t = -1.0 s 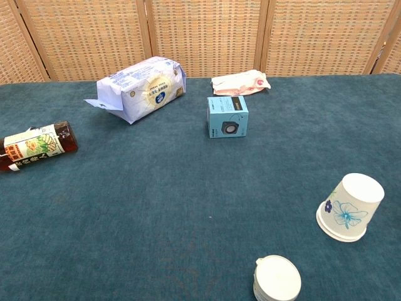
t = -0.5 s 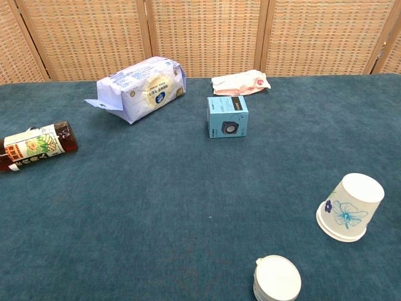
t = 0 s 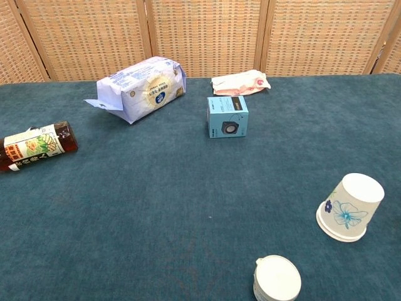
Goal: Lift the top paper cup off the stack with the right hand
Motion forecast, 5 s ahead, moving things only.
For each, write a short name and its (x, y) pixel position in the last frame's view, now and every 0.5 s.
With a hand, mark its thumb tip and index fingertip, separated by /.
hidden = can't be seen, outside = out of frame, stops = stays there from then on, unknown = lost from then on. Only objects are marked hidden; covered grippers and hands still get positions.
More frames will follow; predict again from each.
right robot hand: outside outside (367, 189)/(321, 130) (356, 205)/(311, 151) (362, 208)/(321, 160) (370, 207)/(331, 162) (371, 208)/(335, 165) (375, 208)/(340, 166) (376, 211)/(344, 170) (373, 210)/(341, 169) (372, 211)/(341, 171)

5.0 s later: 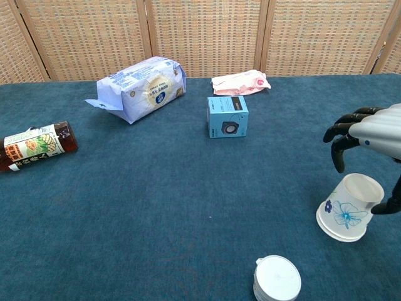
paper cup with blue flower: (350, 206) (350, 206) (353, 208) (352, 197) (360, 174) (367, 144) (372, 137) (380, 150) (381, 166) (383, 174) (382, 174)
paper cup with green flower: (348, 209) (348, 209) (350, 211) (344, 207) (344, 200) (344, 202) (342, 206) stops
right robot hand: (372, 211)/(341, 171) (372, 211)/(340, 172) (370, 213)/(348, 177) (371, 202)/(350, 167) (380, 179)/(357, 144) (391, 150)/(361, 115) (392, 142)/(365, 110) (395, 152)/(374, 123) (395, 165)/(375, 136) (400, 161)/(367, 127) (400, 137)/(366, 103)

